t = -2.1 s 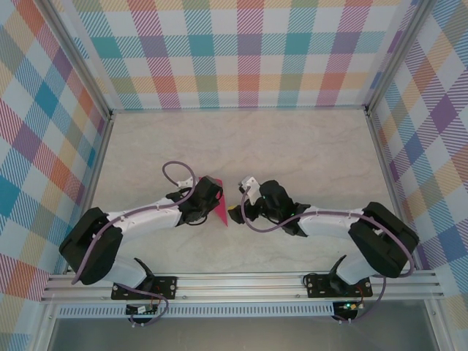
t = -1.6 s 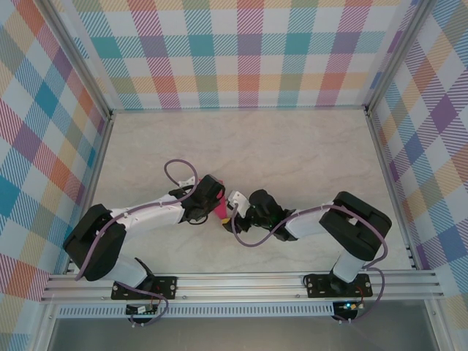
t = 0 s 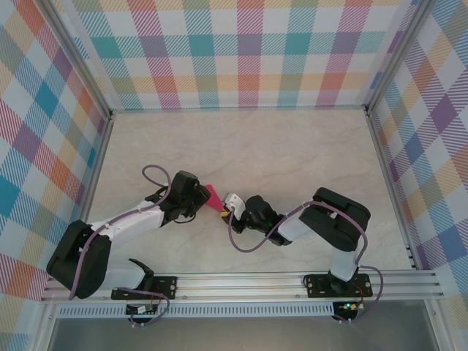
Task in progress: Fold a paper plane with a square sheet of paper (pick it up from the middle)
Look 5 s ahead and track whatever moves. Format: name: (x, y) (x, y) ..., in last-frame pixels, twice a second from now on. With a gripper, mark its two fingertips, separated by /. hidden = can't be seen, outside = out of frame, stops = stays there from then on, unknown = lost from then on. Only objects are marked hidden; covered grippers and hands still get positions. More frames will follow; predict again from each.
robot's left gripper: (198, 204)/(206, 195) (206, 202)/(207, 200) (207, 201)/(207, 200) (205, 202)/(207, 199) (185, 199)/(195, 189) (182, 205)/(192, 195) (184, 205)/(192, 198) (190, 203)/(196, 197) (198, 201)/(202, 198) (205, 199)/(207, 197) (207, 197)/(208, 196)
robot's right gripper: (222, 213)/(223, 211) (222, 216)/(224, 212) (214, 211)/(218, 204) (214, 210)/(215, 208) (216, 205)/(217, 205) (213, 202)/(213, 202) (213, 204)/(213, 204) (214, 203)/(214, 203) stops

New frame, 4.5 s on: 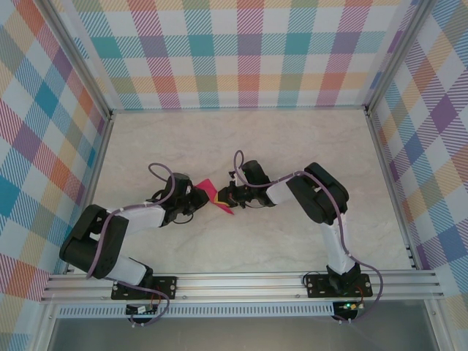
robot's left gripper: (204, 199)/(207, 197) (207, 196)/(208, 196) (208, 197)/(209, 196) (209, 196)/(209, 195) (209, 194)/(209, 194) (209, 194)/(210, 194) (209, 195)/(210, 194) (207, 189)/(212, 186) (211, 189)/(215, 187) (212, 194)/(215, 192) (211, 194)/(213, 193)
robot's right gripper: (216, 201)/(216, 201) (216, 201)/(216, 201) (216, 201)/(216, 201) (215, 200)/(217, 201) (219, 202)/(223, 203) (221, 202)/(224, 203) (224, 204)/(224, 204) stops

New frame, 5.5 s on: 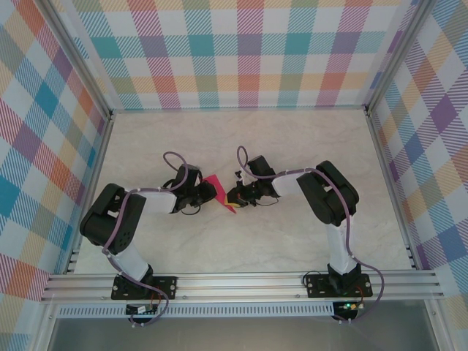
robot's left gripper: (212, 193)/(214, 192) (209, 189)/(212, 188) (210, 186)/(213, 185) (211, 185)/(214, 184) (211, 185)/(214, 184) (211, 183)/(214, 183) (211, 183)/(214, 183) (212, 183)/(214, 183) (212, 183)/(214, 183) (210, 181)/(215, 180) (214, 185)/(219, 183)

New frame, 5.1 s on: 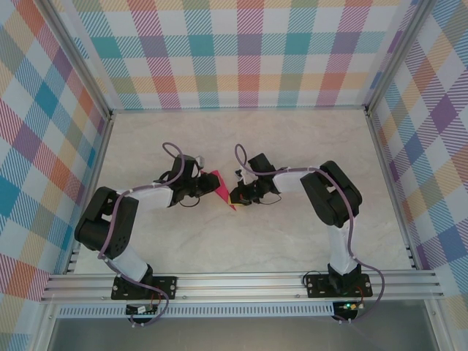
robot's right gripper: (229, 203)/(229, 203) (229, 204)/(229, 204) (229, 204)/(229, 204) (228, 204)/(229, 204) (230, 206)/(230, 206) (230, 201)/(232, 201) (229, 207)/(230, 207) (232, 208)/(232, 208) (236, 214)/(237, 214) (228, 201)/(229, 201) (230, 206)/(230, 206)

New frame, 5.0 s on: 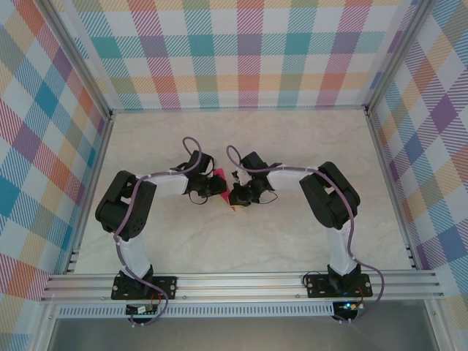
robot's left gripper: (221, 190)/(224, 189) (217, 186)/(221, 184) (216, 185)/(220, 183) (198, 169)/(202, 167) (199, 165)/(203, 163) (212, 183)/(214, 182) (207, 178)/(209, 178) (194, 172)/(201, 170) (203, 185)/(218, 180) (212, 191)/(218, 189) (232, 175)/(232, 175)
robot's right gripper: (230, 206)/(230, 206) (230, 207)/(231, 207) (231, 207)/(231, 207) (231, 208)/(231, 208) (232, 209)/(233, 209) (232, 210)/(233, 210) (233, 210)/(233, 210) (229, 200)/(236, 202) (249, 188)/(266, 191) (251, 188)/(268, 191) (249, 185)/(266, 188)

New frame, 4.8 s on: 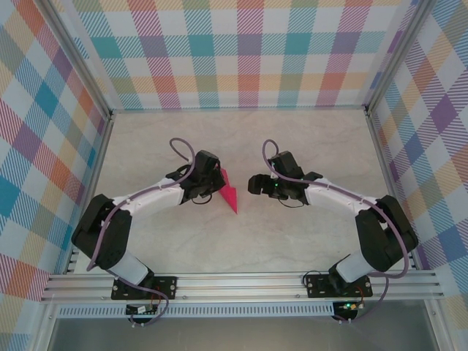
pink folded paper plane: (224, 189) (230, 192) (235, 194) (238, 196) (239, 196) (248, 183) (253, 174) (254, 173) (257, 170) stops
robot's left gripper: (221, 182)/(221, 182) (239, 175)/(239, 175) (231, 197)/(231, 197) (230, 197)/(230, 196) (230, 197)/(231, 196) (212, 183)/(220, 179) (198, 190)/(208, 186) (192, 192)/(205, 187) (160, 184)/(182, 175) (125, 188)/(151, 176) (142, 182)/(168, 179)
robot's right gripper: (251, 187)/(268, 190) (252, 180)/(268, 183) (248, 201)/(261, 202) (238, 203)/(248, 202) (239, 206)/(245, 205) (252, 191)/(253, 191) (256, 178)/(258, 178) (256, 178)/(258, 178) (253, 150)/(275, 151) (309, 165)/(336, 170) (318, 173)/(344, 177)

